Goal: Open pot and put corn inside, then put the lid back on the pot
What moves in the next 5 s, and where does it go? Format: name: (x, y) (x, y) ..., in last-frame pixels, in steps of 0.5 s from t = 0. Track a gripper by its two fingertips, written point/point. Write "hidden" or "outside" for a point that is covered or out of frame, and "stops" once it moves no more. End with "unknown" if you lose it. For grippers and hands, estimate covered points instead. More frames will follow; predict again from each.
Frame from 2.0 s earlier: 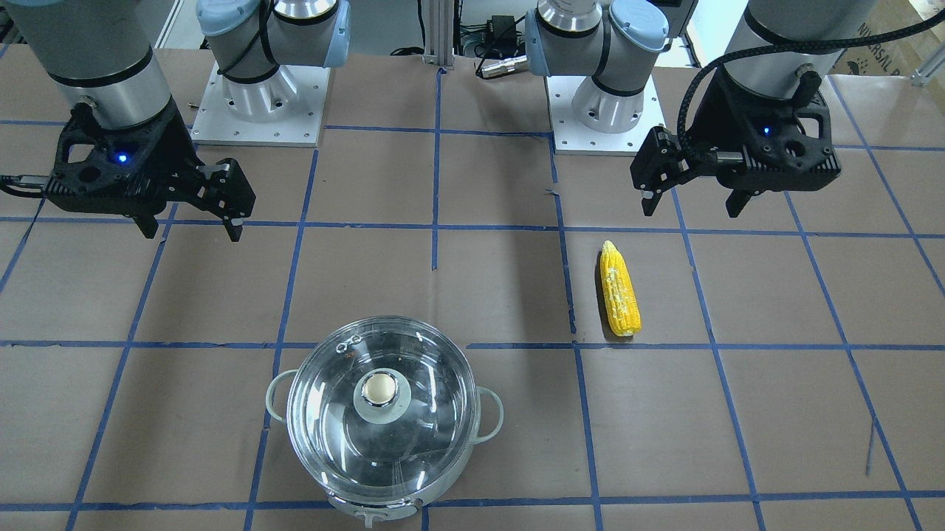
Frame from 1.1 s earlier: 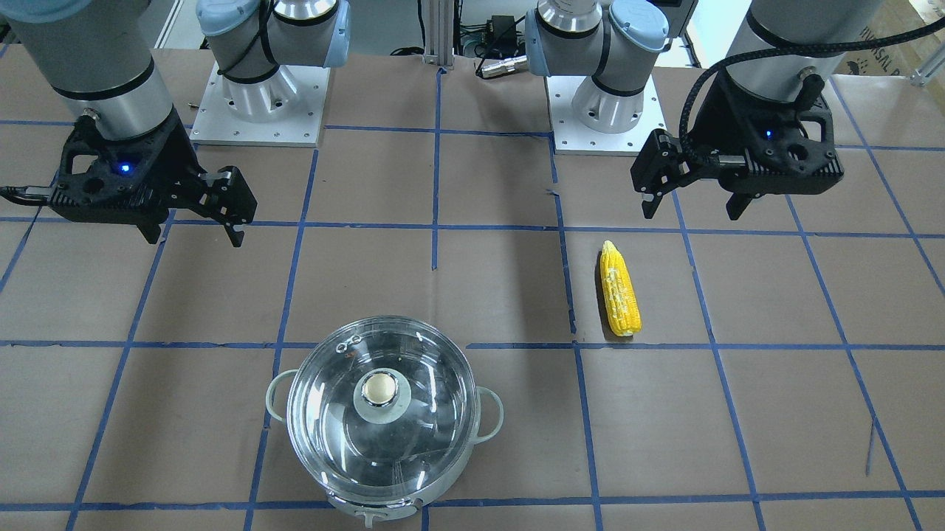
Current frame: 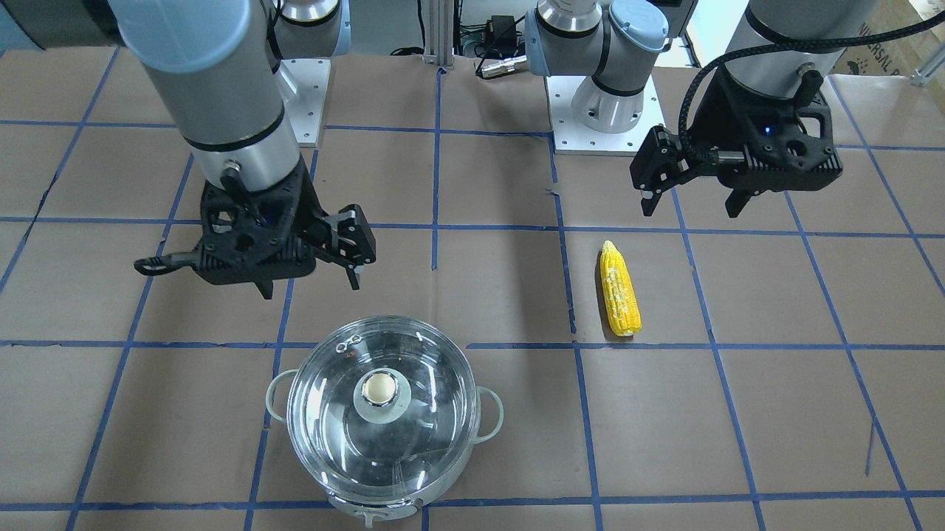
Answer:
glass pot lid: (382, 406) (382, 406) (382, 406) (382, 406) (362, 390) (320, 358) (278, 326) (225, 276) (170, 219) (181, 239) (193, 258)
robot's left gripper: (725, 217)/(647, 214) (725, 217)/(646, 215) (725, 216)/(646, 214) (724, 216)/(646, 214) (725, 215)/(646, 212) (724, 214)/(646, 211) (724, 214)/(646, 211) (715, 216)/(639, 213) (702, 241)/(635, 238) (686, 285)/(631, 283) (646, 309)/(597, 305)
robot's right gripper: (350, 286)/(272, 294) (387, 352)/(311, 363) (400, 388)/(327, 399) (411, 393)/(346, 404) (410, 390)/(364, 398) (398, 376)/(360, 383) (347, 332)/(304, 338) (215, 230)/(166, 237) (188, 193)/(142, 198) (213, 225)/(172, 230) (218, 242)/(177, 246)

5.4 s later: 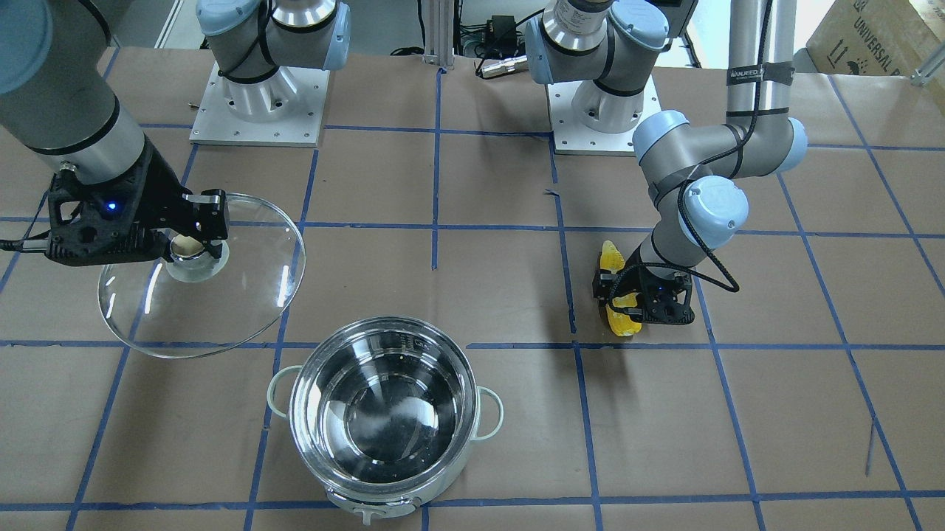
glass pot lid: (202, 274) (197, 274) (191, 273) (186, 273) (169, 272) (153, 272) (159, 271) (168, 270) (241, 300) (317, 332) (376, 361)
yellow corn cob: (620, 291) (592, 318) (564, 346) (535, 374) (475, 399) (415, 424) (389, 420) (369, 411) stops
robot's left gripper: (637, 308)/(593, 305) (632, 317)/(610, 316) (631, 343)/(614, 342) (553, 393)/(531, 392) (435, 435)/(411, 433) (406, 441)/(383, 437) (427, 439)/(366, 431) (494, 412)/(419, 406) (627, 318)/(550, 314) (711, 198)/(637, 196) (724, 187)/(648, 186)
robot's right gripper: (216, 253)/(176, 256) (220, 255)/(179, 254) (213, 253)/(171, 251) (207, 253)/(165, 251) (198, 255)/(155, 253) (174, 253)/(130, 251) (170, 249)/(127, 247) (187, 250)/(144, 248) (259, 258)/(216, 258) (342, 291)/(301, 295) (401, 342)/(362, 350)

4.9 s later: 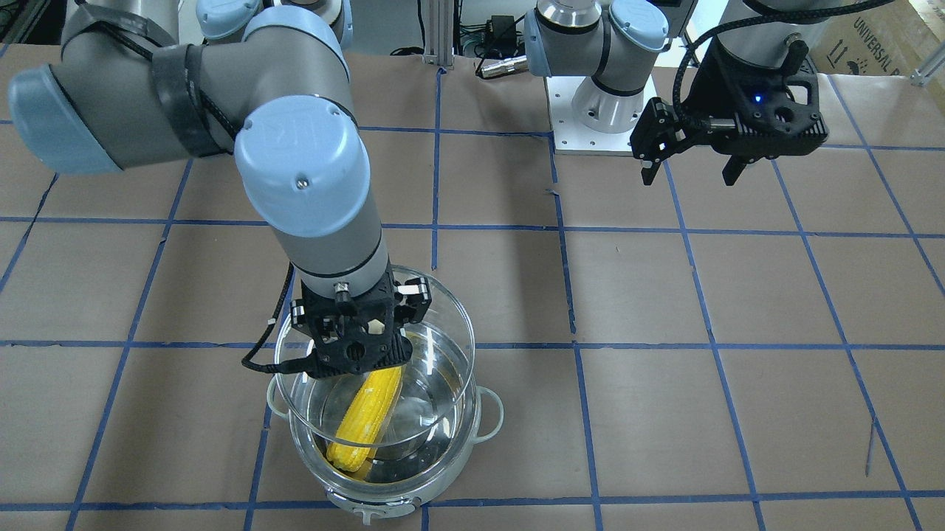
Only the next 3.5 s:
glass pot lid: (375, 357) (380, 376) (385, 393) (387, 399) stops
robot's right gripper: (392, 332)/(353, 338) (409, 365)/(371, 373) (402, 378)/(364, 385) (402, 384)/(364, 391) (403, 394)/(366, 401) (409, 399)/(367, 407) (414, 394)/(354, 406) (365, 347)/(295, 359)

